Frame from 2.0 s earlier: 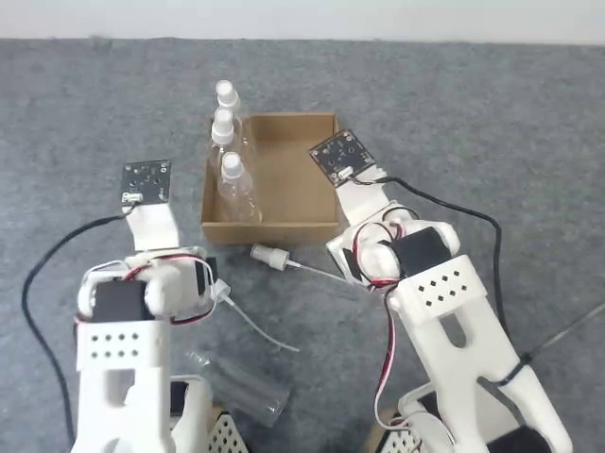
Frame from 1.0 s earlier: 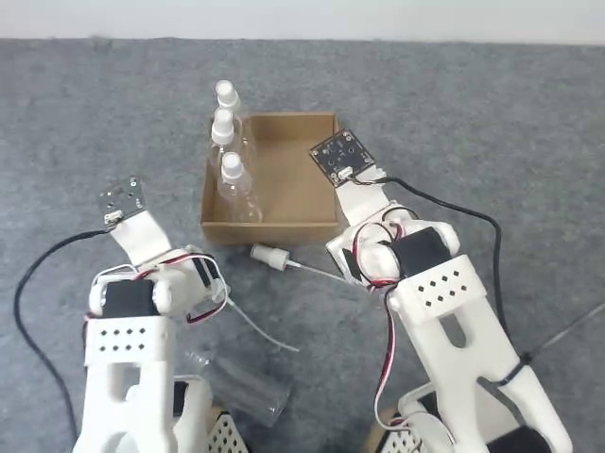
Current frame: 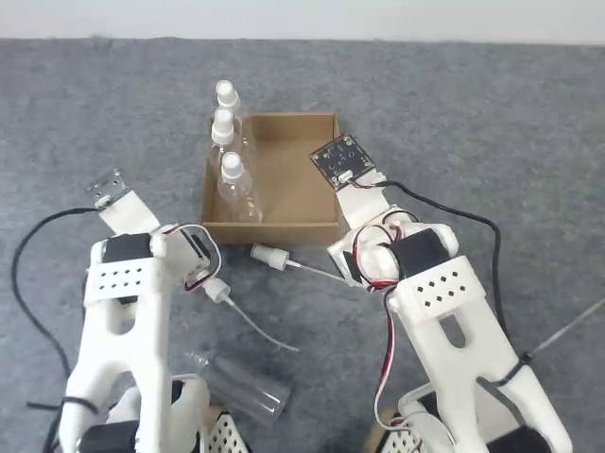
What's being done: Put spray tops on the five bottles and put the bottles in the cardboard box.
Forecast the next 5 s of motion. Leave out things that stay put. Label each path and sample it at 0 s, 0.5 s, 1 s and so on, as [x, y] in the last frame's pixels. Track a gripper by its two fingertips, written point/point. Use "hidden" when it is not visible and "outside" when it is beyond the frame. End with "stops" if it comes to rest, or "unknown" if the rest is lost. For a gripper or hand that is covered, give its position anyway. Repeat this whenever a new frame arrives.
white spray top with tube: [244, 314] [229, 328] [250, 348] [249, 348] [249, 348] [247, 348] [244, 347] [241, 346] [240, 335] [233, 312] [223, 282]
left gripper: [174, 283]/[196, 265] [181, 291]/[202, 274] [185, 293]/[206, 276] [186, 291]/[216, 273] [196, 300]/[228, 284] [203, 307]/[231, 292] [205, 309]/[230, 295] [206, 310]/[228, 297] [206, 300]/[225, 289] [195, 277]/[212, 267] [179, 248]/[195, 237]

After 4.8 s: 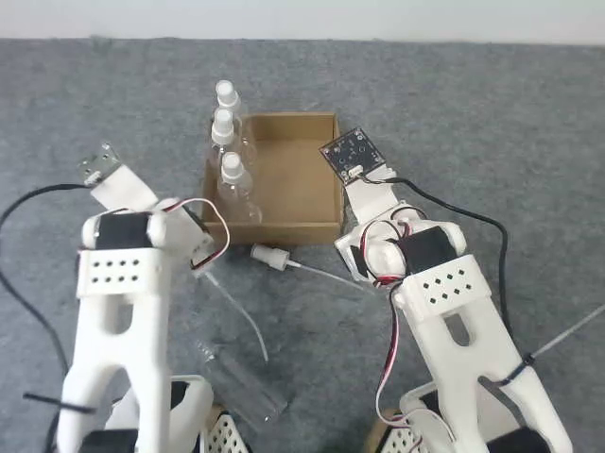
white spray top with tube: [226, 296] [218, 260] [211, 242] [208, 229] [207, 229] [202, 224] [188, 219] [175, 203] [175, 196] [177, 195] [194, 195]
clear plastic bottle: [365, 233] [365, 233] [365, 233] [365, 233] [366, 237] [365, 248] [352, 263] [343, 269] [333, 276] stops
left gripper: [184, 261]/[200, 251] [172, 228]/[188, 216] [166, 204]/[181, 189] [162, 198]/[174, 185] [160, 200]/[171, 189] [154, 199]/[165, 188] [134, 201]/[142, 190] [114, 191]/[121, 181] [110, 186]/[116, 176] [111, 185]/[118, 175] [130, 183]/[138, 173]
right gripper: [346, 235]/[379, 218] [346, 235]/[379, 218] [346, 236]/[379, 219] [346, 237]/[379, 220] [344, 241]/[379, 223] [337, 246]/[374, 227] [322, 257]/[359, 236] [312, 265]/[348, 241] [303, 272]/[338, 247] [300, 272]/[335, 247] [298, 271]/[334, 245]

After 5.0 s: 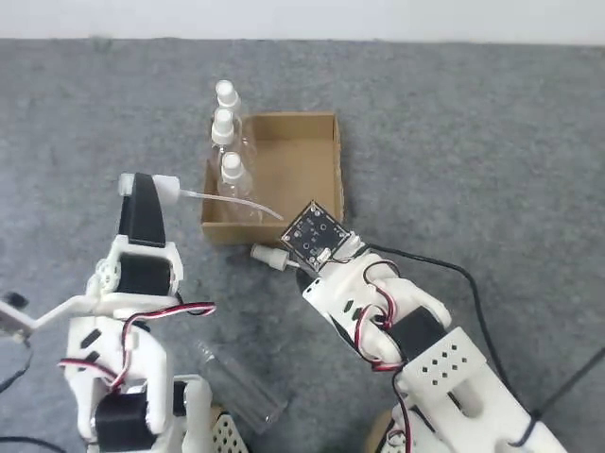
white spray top with tube: [197, 195] [215, 203] [228, 208] [237, 213] [250, 222] [257, 228] [279, 237] [291, 245] [300, 254] [302, 256] [304, 257]
left gripper: [133, 183]/[141, 173] [153, 186]/[162, 175] [168, 187]/[178, 177] [180, 190]/[191, 180] [196, 196]/[208, 187] [205, 200]/[217, 192] [232, 208]/[245, 200] [252, 216]/[263, 208] [271, 228]/[283, 225] [277, 234]/[288, 231] [282, 239]/[293, 238]

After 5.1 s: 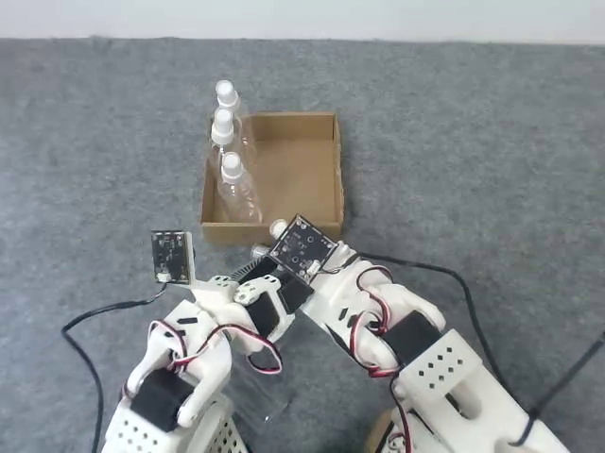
white spray top with tube: [304, 258] [304, 257] [306, 255] [309, 252] [313, 248] [316, 245] [322, 239] [327, 230] [329, 221] [330, 212] [326, 190]
clear plastic bottle: hidden hidden hidden hidden hidden hidden [327, 262] [328, 254] [326, 243] [323, 232] [321, 210]
left gripper: [283, 240]/[294, 239] [281, 242]/[297, 242] [261, 245]/[309, 253] [248, 241]/[294, 245] [206, 233]/[242, 229] [163, 226]/[190, 212] [125, 235]/[141, 221] [105, 256]/[113, 252] [102, 260]/[109, 255] [97, 259]/[104, 254] [96, 256]/[103, 251]
right gripper: [293, 278]/[327, 251] [293, 278]/[327, 251] [296, 277]/[330, 250] [300, 275]/[334, 248] [301, 270]/[337, 244] [303, 264]/[340, 239] [304, 258]/[344, 233] [303, 246]/[346, 222] [303, 230]/[350, 206] [305, 216]/[356, 192] [299, 196]/[350, 173]

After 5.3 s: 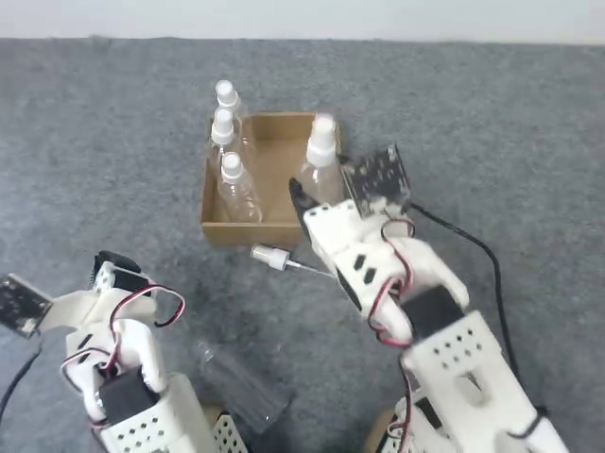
white spray top with tube: [320, 164] [314, 132] [304, 121] [300, 114] [303, 110] [305, 112] [307, 114] [305, 115] [306, 113] [307, 111] [309, 109]
clear plastic bottle: [320, 185] [312, 154] [302, 141] [297, 133] [298, 130] [301, 131] [304, 133] [303, 135] [305, 134] [308, 133] [311, 132]
right gripper: [292, 178]/[341, 157] [289, 146]/[336, 130] [281, 132]/[325, 118] [280, 126]/[321, 113] [284, 121]/[324, 111] [286, 122]/[327, 112] [286, 121]/[328, 112] [285, 122]/[327, 113] [287, 124]/[333, 113] [291, 127]/[341, 113] [294, 130]/[349, 113]

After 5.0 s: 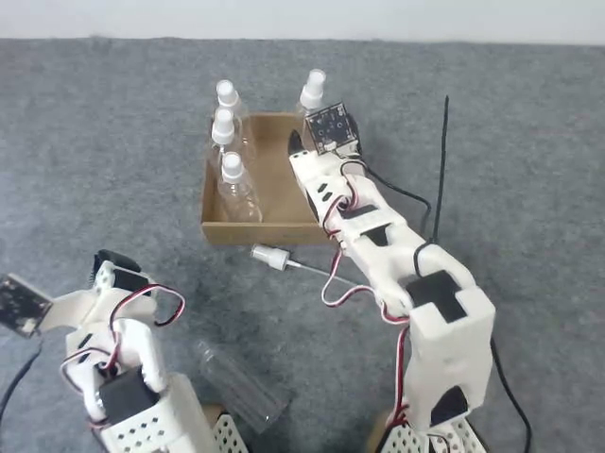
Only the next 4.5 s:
left gripper: [96, 256]/[103, 251] [96, 256]/[103, 251] [96, 256]/[103, 251] [96, 256]/[103, 251] [96, 256]/[102, 251] [58, 256]/[63, 251] [47, 254]/[51, 250] [9, 274]/[12, 269] [0, 281]/[1, 274] [0, 281]/[1, 275]
right gripper: [294, 130]/[349, 113] [299, 134]/[356, 116] [304, 142]/[363, 124] [311, 149]/[371, 132] [315, 162]/[375, 145] [289, 200]/[346, 172] [243, 273]/[284, 230] [218, 330]/[245, 277] [216, 362]/[245, 301] [216, 379]/[246, 316]

